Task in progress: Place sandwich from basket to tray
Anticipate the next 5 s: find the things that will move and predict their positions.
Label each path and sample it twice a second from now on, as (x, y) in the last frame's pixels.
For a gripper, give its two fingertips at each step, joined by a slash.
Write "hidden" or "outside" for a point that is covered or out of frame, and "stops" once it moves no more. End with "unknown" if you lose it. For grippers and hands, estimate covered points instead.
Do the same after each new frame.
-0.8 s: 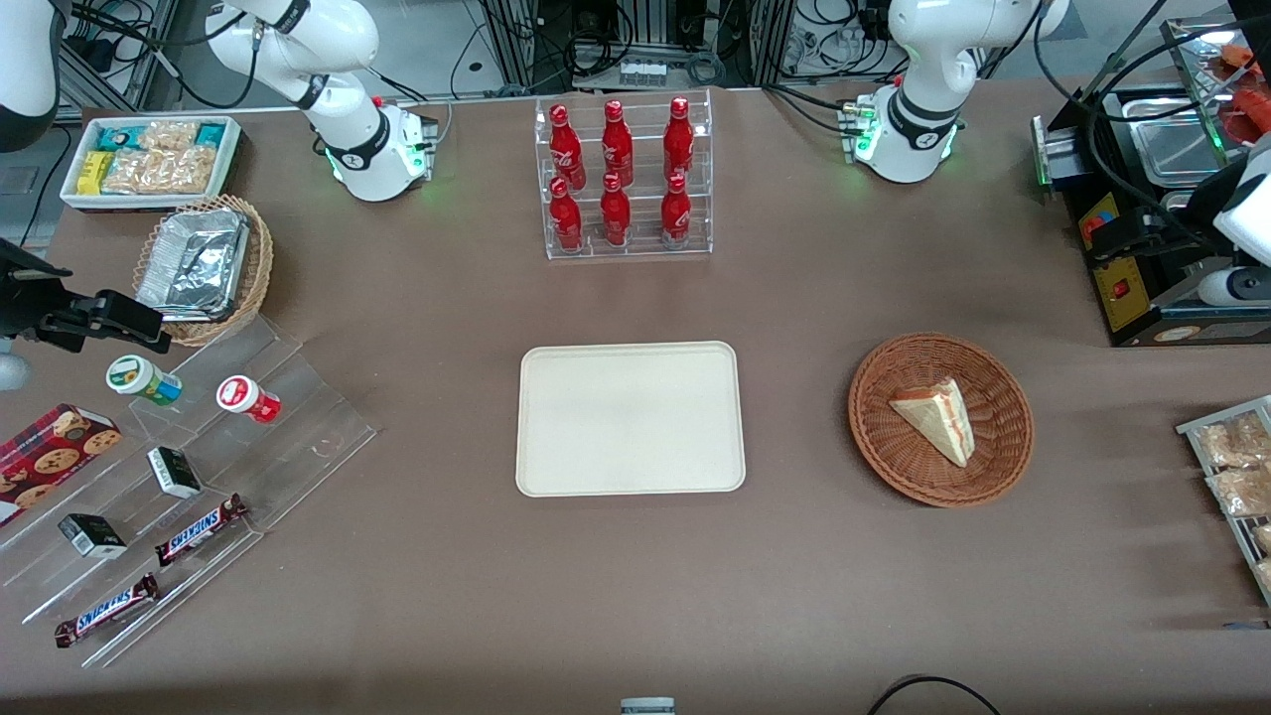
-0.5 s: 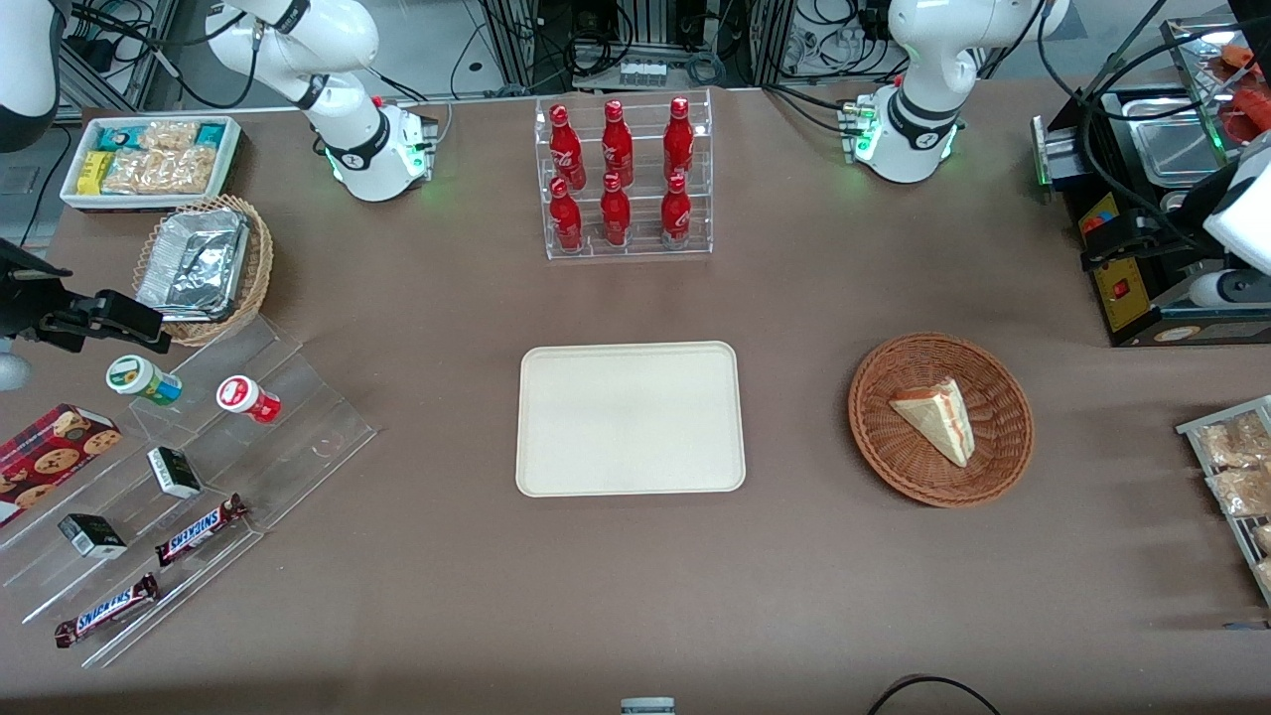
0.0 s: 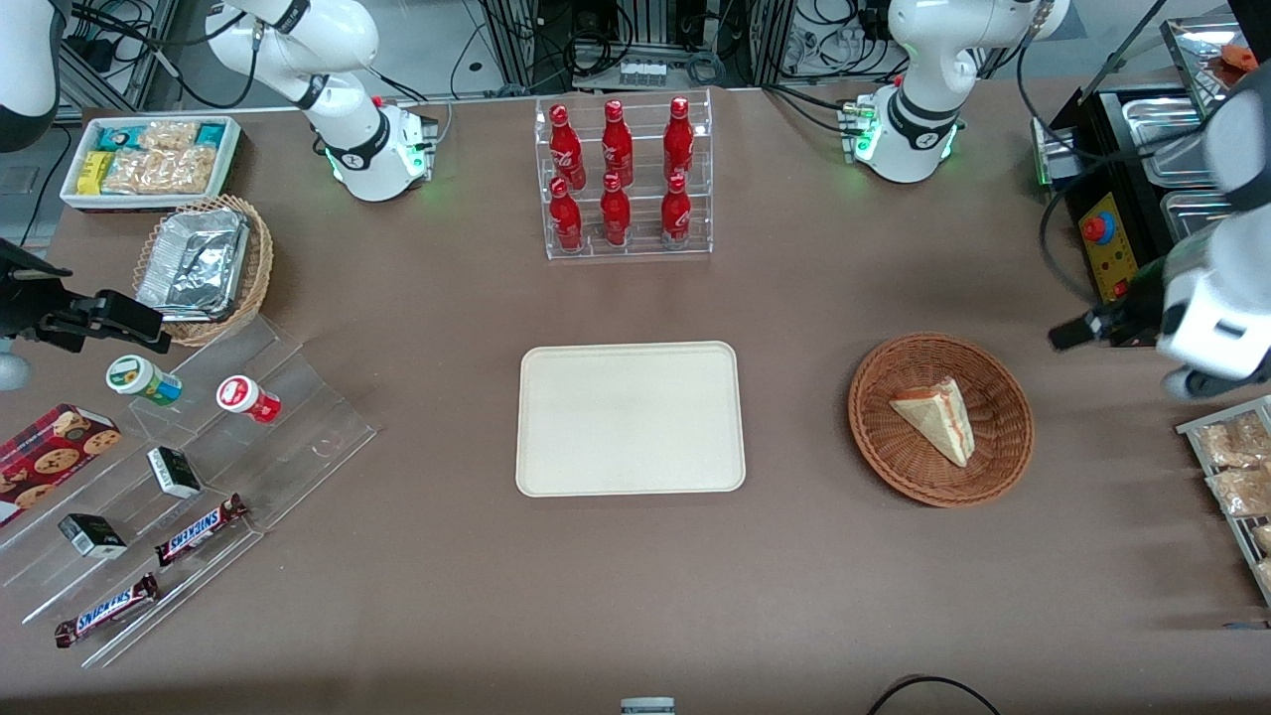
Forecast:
wrapped triangular sandwich: (937, 417) (937, 417) (937, 417) (937, 417) (937, 417) (946, 419) (944, 370) (841, 350) (722, 356) (659, 390) (645, 399)
gripper: (1057, 338)/(1125, 313) (976, 399)/(1017, 358) (931, 404)/(967, 365) (929, 406)/(965, 368) (923, 418)/(953, 386) (940, 416)/(950, 404) (953, 356)/(960, 350) (845, 328)/(854, 324) (708, 323)/(718, 320) (647, 366)/(656, 364) (628, 377)/(636, 377)

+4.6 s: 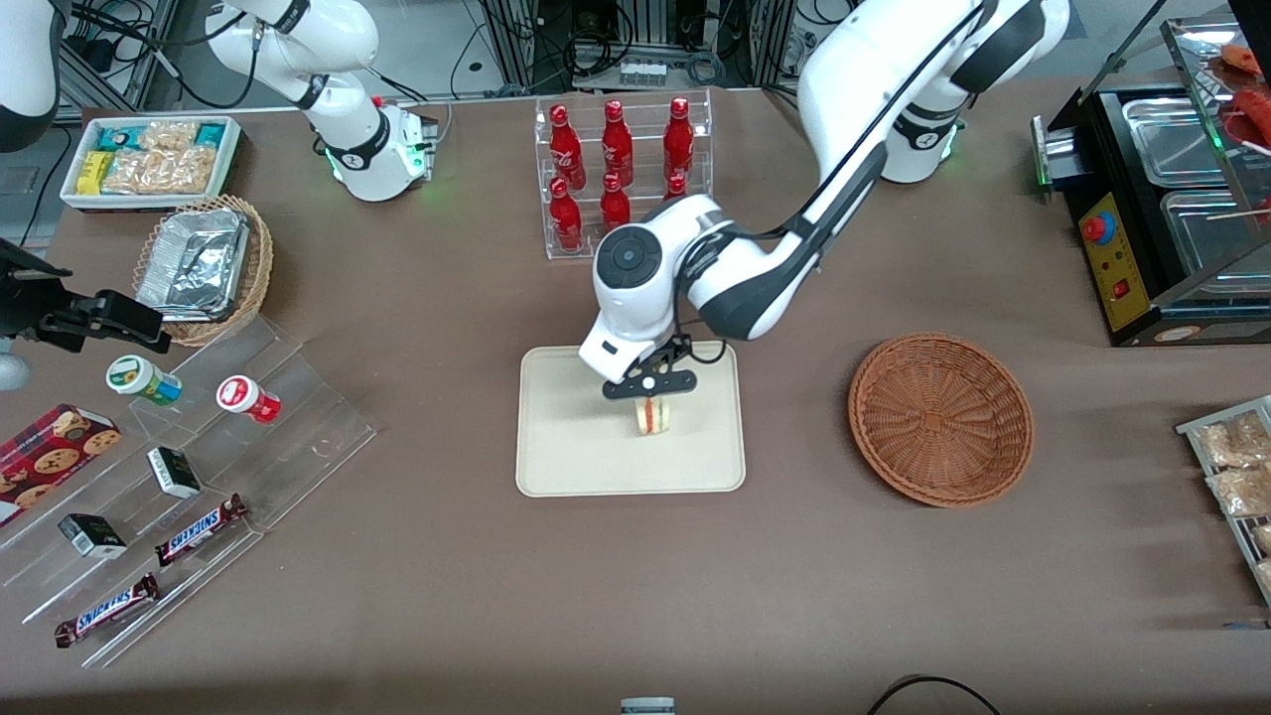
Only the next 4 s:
gripper: (644, 369)/(653, 368) (627, 379)/(636, 378) (623, 389)/(643, 388) (605, 390)/(659, 382) (687, 366)/(749, 339) (810, 346)/(879, 316) (938, 308)/(1017, 288) (1068, 246)/(1156, 241) (1112, 219)/(1198, 215)

